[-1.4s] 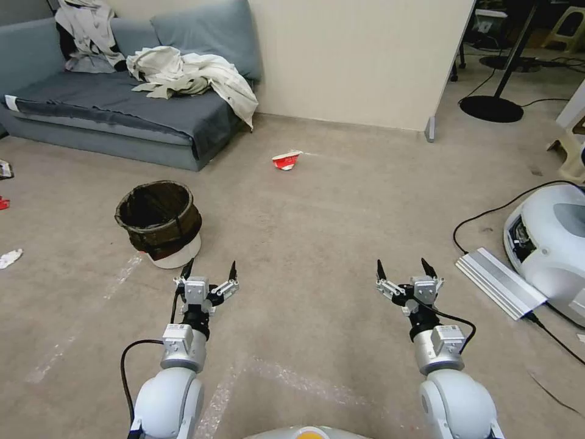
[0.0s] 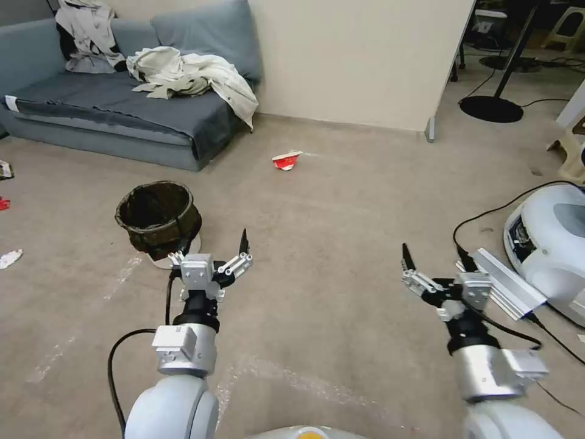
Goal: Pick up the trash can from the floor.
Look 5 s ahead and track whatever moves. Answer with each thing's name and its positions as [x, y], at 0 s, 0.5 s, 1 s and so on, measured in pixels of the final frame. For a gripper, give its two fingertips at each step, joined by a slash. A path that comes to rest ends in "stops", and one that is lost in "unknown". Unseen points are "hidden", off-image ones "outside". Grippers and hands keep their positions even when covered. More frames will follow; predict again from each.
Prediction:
trash can with black liner: [160, 224] [160, 224] [160, 224] [191, 218] [229, 209] [268, 201] [266, 212] [264, 222] [263, 241] [261, 256] [260, 273]
robot's left gripper: [194, 230]/[246, 231] [180, 239]/[233, 239] [175, 252]/[225, 251] [175, 252]/[225, 251] [178, 253]/[228, 252] [176, 252]/[226, 250] [174, 251]/[225, 249] [171, 250]/[222, 247] [169, 249]/[221, 246] [165, 251]/[217, 247] [164, 248]/[210, 245]
robot's right gripper: [457, 243]/[404, 242] [469, 249]/[415, 248] [469, 253]/[416, 251] [470, 252]/[417, 250] [471, 252]/[417, 251] [468, 253]/[415, 252] [467, 253]/[414, 252] [467, 254]/[414, 253] [468, 254]/[414, 254] [467, 254]/[414, 253] [463, 253]/[411, 252]

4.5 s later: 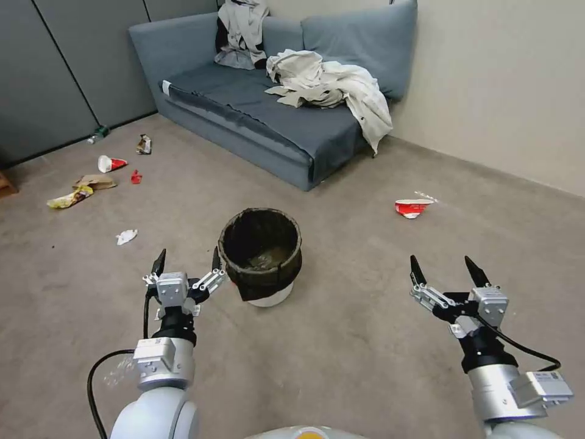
trash can with black liner: [261, 256] [260, 273] [260, 273] [260, 273] [260, 273] [260, 273] [260, 273] [261, 271] [267, 266] [273, 261] [277, 259]
robot's left gripper: [165, 251]/[217, 247] [164, 248]/[210, 245] [189, 235]/[226, 232] [203, 233]/[236, 231] [208, 246]/[240, 245] [213, 249]/[244, 248] [214, 251]/[244, 250] [224, 250]/[239, 249] [234, 247]/[236, 246] [236, 233]/[238, 233] [234, 236]/[235, 236]
robot's right gripper: [467, 254]/[414, 253] [463, 253]/[411, 252] [455, 257]/[405, 257] [453, 264]/[404, 264] [454, 267]/[405, 267] [456, 269]/[407, 268] stops

